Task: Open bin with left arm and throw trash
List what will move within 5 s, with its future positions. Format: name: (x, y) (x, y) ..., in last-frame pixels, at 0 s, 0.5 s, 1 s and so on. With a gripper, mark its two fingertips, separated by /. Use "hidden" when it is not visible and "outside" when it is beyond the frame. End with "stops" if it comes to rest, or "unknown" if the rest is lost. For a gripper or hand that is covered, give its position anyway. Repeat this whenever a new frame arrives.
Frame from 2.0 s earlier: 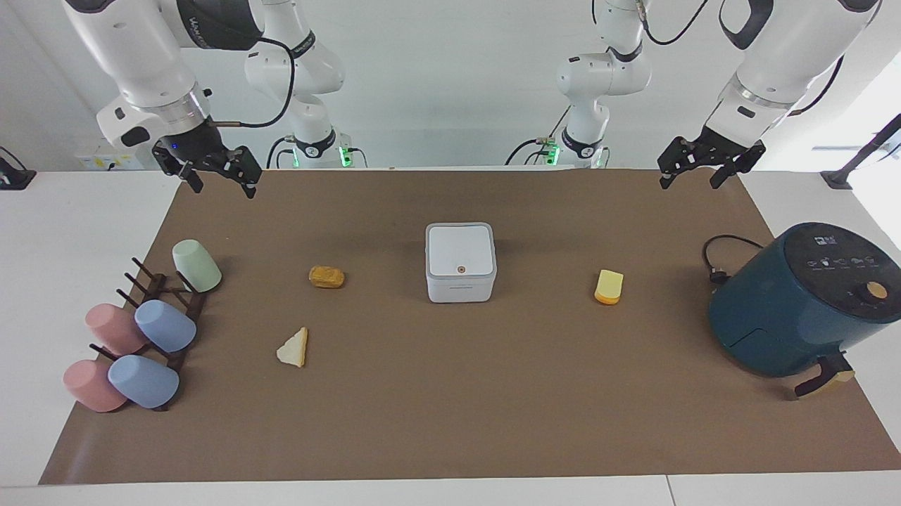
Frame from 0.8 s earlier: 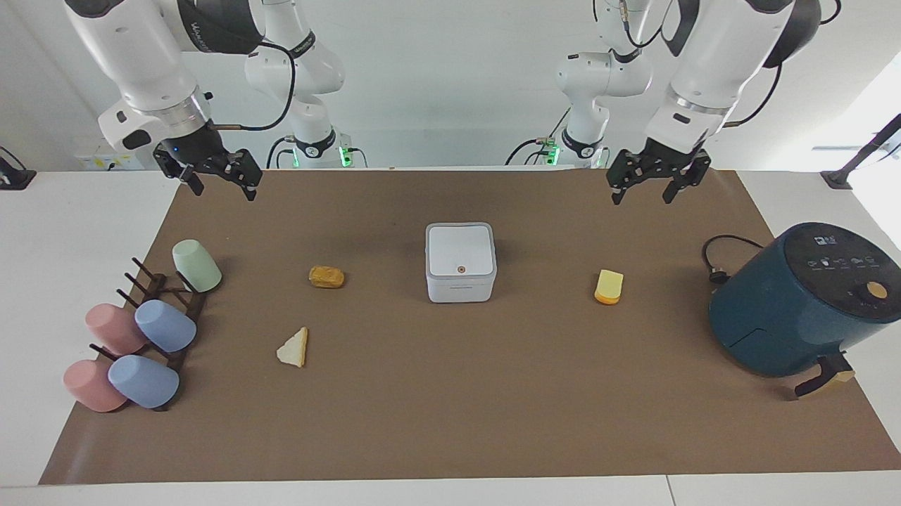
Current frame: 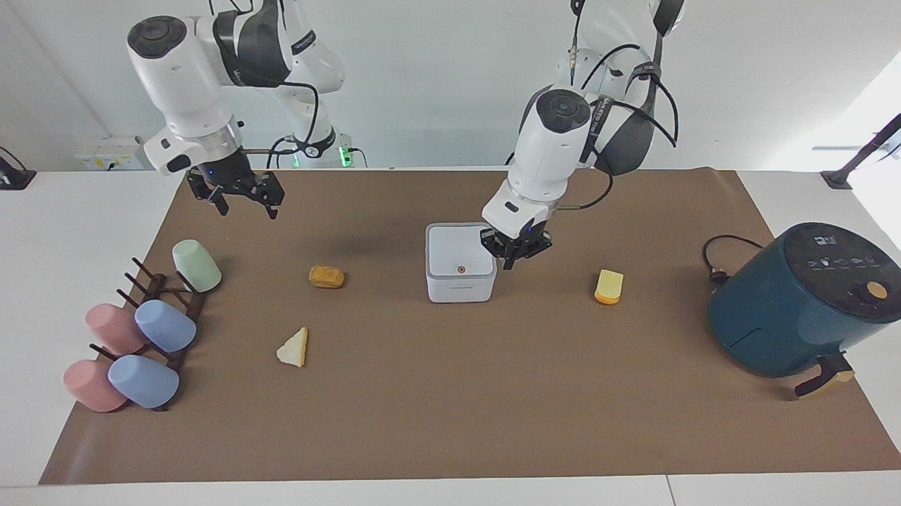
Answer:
golden brown nugget: (327, 277) (327, 277) (327, 277) (327, 277) (327, 277) (328, 278) (322, 269) (310, 236) (308, 216) (363, 224) (421, 243)
robot's left gripper: (504, 268)/(509, 268) (472, 266)/(472, 266) (462, 271)/(462, 271) (463, 273)/(464, 273) (464, 274)/(464, 274) (464, 275)/(464, 275) (464, 275)/(464, 275) (464, 274)/(464, 274) (477, 259)/(477, 259) (526, 239)/(527, 239) (595, 242)/(628, 248)
robot's right gripper: (227, 212)/(272, 216) (267, 242)/(309, 243) (292, 276)/(331, 274) (301, 277)/(339, 274) (307, 282)/(344, 279) (313, 282)/(343, 280) (308, 276)/(339, 275) (294, 238)/(328, 238) (287, 215)/(323, 215) (354, 226)/(387, 226) (421, 248)/(454, 249)

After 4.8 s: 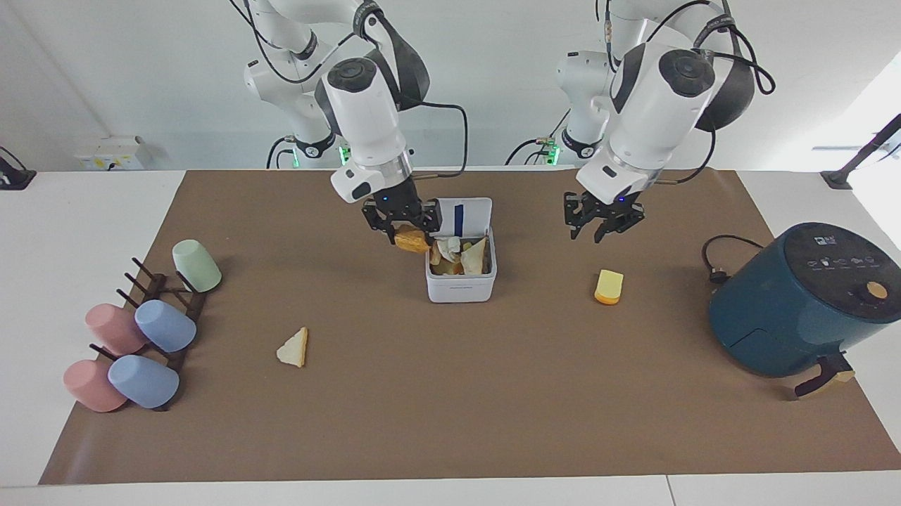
golden brown nugget: (412, 240) (437, 248) (455, 254) (453, 259) (445, 265) stops
yellow cake piece: (608, 287) (608, 287) (608, 287) (608, 287) (608, 289) (607, 288) (558, 277) (471, 260) stops
robot's left gripper: (575, 238)/(597, 241) (614, 263)/(656, 271) (601, 288)/(639, 296) (597, 290)/(635, 299) (601, 295)/(623, 300) (614, 299)/(618, 300) (566, 280)/(569, 280) (470, 263)/(472, 263) (470, 265)/(473, 265) (462, 260)/(465, 260) (457, 259)/(471, 261)
robot's right gripper: (397, 243)/(430, 244) (444, 253)/(476, 252) (439, 257)/(471, 257) (435, 255)/(475, 254) (424, 249)/(465, 249) (335, 250)/(380, 248) (248, 244)/(295, 243) (240, 288)/(285, 289) (263, 334)/(304, 335) (286, 338)/(324, 339) (298, 341)/(308, 341)

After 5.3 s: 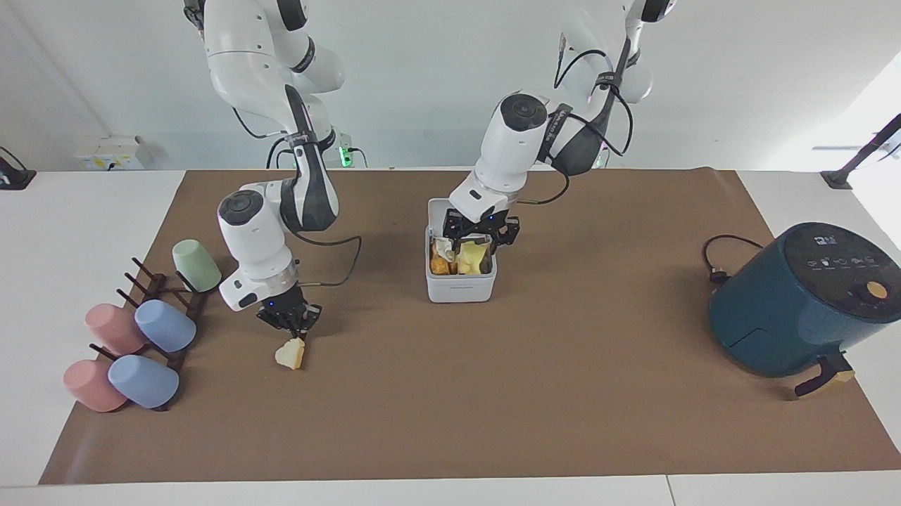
triangular white bread piece: (291, 353) (299, 306) (367, 279) (425, 253) (443, 245) stops
robot's left gripper: (454, 251)/(488, 254) (464, 247)/(505, 250) (572, 232)/(616, 234) (646, 208)/(693, 209) (649, 185)/(697, 185) (653, 191)/(702, 192) (647, 180)/(694, 180) (649, 183)/(697, 184) stops
robot's right gripper: (299, 338)/(302, 338) (305, 289)/(309, 290) (376, 264)/(380, 264) (435, 238)/(438, 238) (453, 226)/(456, 225) (446, 224)/(466, 222) (430, 225)/(471, 221) (343, 265)/(387, 261) (251, 282)/(298, 281) (233, 238)/(282, 238) (227, 206)/(278, 207)

